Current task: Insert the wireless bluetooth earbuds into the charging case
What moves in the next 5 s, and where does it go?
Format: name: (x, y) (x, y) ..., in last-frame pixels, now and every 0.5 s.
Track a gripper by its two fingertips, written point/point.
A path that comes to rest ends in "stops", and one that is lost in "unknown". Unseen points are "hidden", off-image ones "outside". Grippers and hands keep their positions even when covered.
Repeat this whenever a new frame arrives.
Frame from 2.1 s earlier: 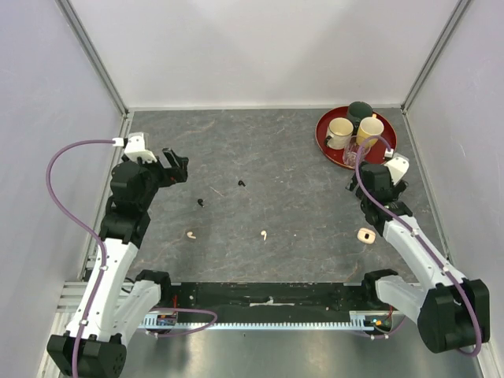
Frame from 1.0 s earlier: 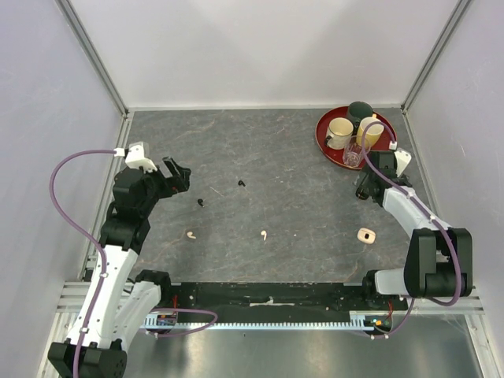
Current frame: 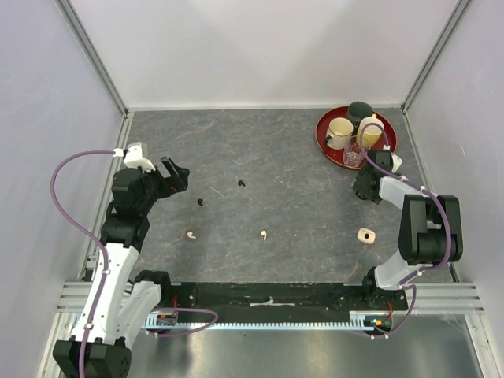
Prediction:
black charging case: (362, 193) hidden hidden (315, 184) (315, 184) (315, 184) (315, 184) (315, 184) (315, 184) (315, 184) (296, 181)
robot's left gripper: (163, 176)/(186, 170) (168, 177)/(190, 170) (168, 177)/(190, 170) (168, 177)/(190, 170) (168, 175)/(190, 169) (169, 176)/(191, 170) (169, 176)/(191, 170) (168, 176)/(191, 170) (169, 176)/(191, 170) (170, 176)/(192, 171) (182, 179)/(202, 176)
robot's right gripper: (356, 188)/(370, 197) (334, 186)/(344, 192) (295, 182)/(311, 192) (302, 172)/(325, 174) (320, 181)/(343, 172) (311, 187)/(326, 175) (312, 190)/(324, 180) (312, 189)/(324, 180) (310, 188)/(321, 180) stops

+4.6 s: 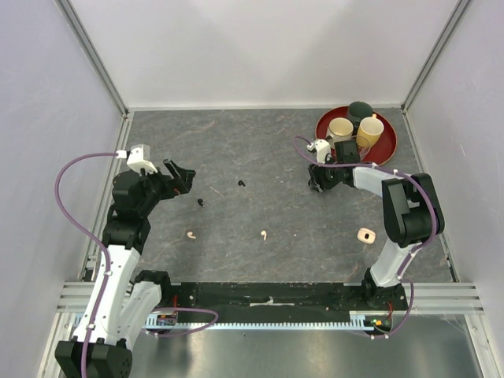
black charging case: (315, 184) (292, 181) (269, 186) (256, 193) (253, 194) (253, 196) (252, 196) (252, 196) (240, 188) (235, 187) (235, 187)
robot's left gripper: (171, 176)/(193, 171) (185, 180)/(205, 177) (208, 184)/(223, 183) (235, 187)/(246, 191) (245, 190)/(252, 193) (249, 194)/(255, 197) (254, 197)/(256, 198) (250, 196)/(253, 197) (235, 183)/(238, 186) (233, 188)/(236, 192) (233, 186)/(236, 190)
robot's right gripper: (312, 187)/(321, 181) (304, 183)/(312, 176) (263, 197)/(269, 183) (253, 201)/(259, 187) (251, 203)/(257, 189) (250, 204)/(256, 191) (251, 205)/(257, 191) (249, 207)/(262, 181) (262, 179)/(283, 171) (248, 171)/(256, 182) (244, 174)/(247, 190)

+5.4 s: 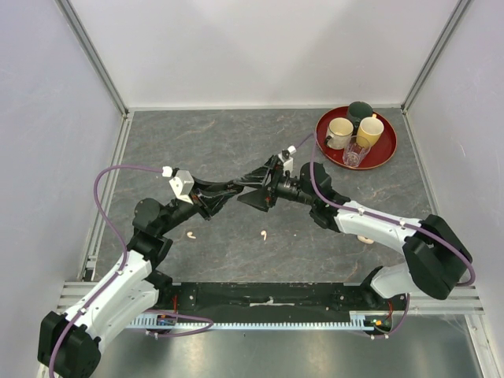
black charging case: (235, 187) (235, 187) (234, 187) (233, 187) (232, 187) (232, 187) (232, 187) (232, 188) (231, 192) (230, 195) (230, 198)
robot's left gripper: (232, 185)/(235, 189) (232, 185)/(235, 189) (232, 185)/(235, 189) (230, 181)/(238, 193) (232, 182)/(239, 192) (234, 183)/(238, 190) (235, 183)/(239, 190) (236, 184)/(239, 190) (233, 191)/(237, 197) (233, 193)/(236, 199) (233, 196)/(236, 203)
robot's right gripper: (235, 182)/(238, 198) (232, 180)/(233, 196) (233, 183)/(233, 193) (234, 182)/(234, 191) (233, 182)/(233, 192) (233, 182)/(232, 192) (233, 182)/(232, 192) (233, 181)/(232, 193) (237, 176)/(248, 180) (237, 200)/(252, 188) (235, 202)/(250, 188)

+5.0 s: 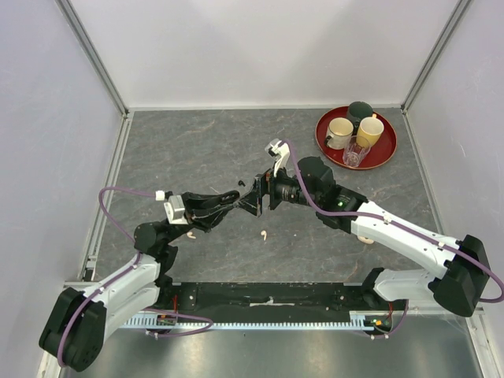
black charging case: (230, 198) (229, 200) (228, 200) (228, 199) (227, 200) (227, 200) (227, 201) (225, 200) (223, 200) (220, 200) (216, 202)
robot's left gripper: (233, 196)/(236, 202) (233, 199)/(236, 205) (232, 199)/(234, 206) (231, 197)/(234, 204) (231, 198)/(234, 205) (230, 200)/(233, 206) (230, 200)/(233, 206) (232, 204)/(235, 211) (229, 200)/(232, 207) (224, 201)/(227, 207) (220, 203)/(224, 209)
robot's right gripper: (235, 202)/(251, 188) (231, 199)/(246, 186) (230, 200)/(244, 187) (230, 201)/(244, 187) (230, 202)/(245, 187) (229, 203)/(243, 188) (228, 203)/(242, 189) (227, 194)/(242, 181) (229, 190)/(243, 176) (261, 155)/(282, 151) (250, 172)/(264, 166)

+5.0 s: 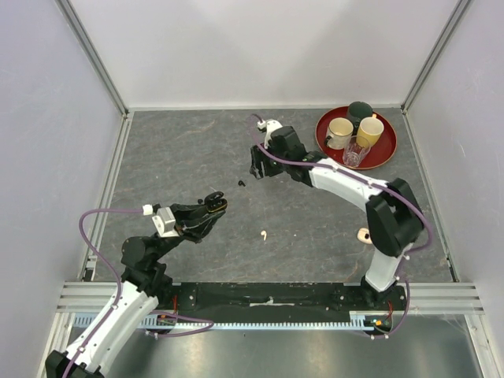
robot's right gripper: (251, 171)/(267, 166) (238, 182)/(250, 176) (237, 187)/(247, 179) (238, 184)/(245, 179) (239, 184)/(243, 181) (240, 183)/(242, 181) (240, 183)/(243, 181) (239, 184)/(246, 179) (239, 183)/(243, 180) (240, 182)/(243, 180) (251, 162)/(255, 161)

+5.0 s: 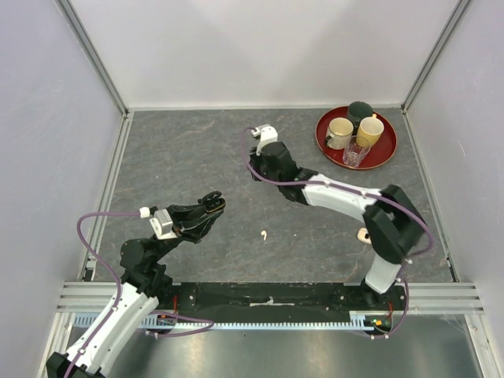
robot's right gripper: (250, 165)/(253, 164) (247, 162)/(250, 161) (230, 180)/(233, 177) (218, 196)/(221, 193) (217, 195)/(220, 192) (218, 194)/(221, 191) (216, 198)/(219, 194) (217, 200)/(220, 197) (218, 204)/(221, 200) (215, 202)/(218, 198) (213, 203)/(217, 196)

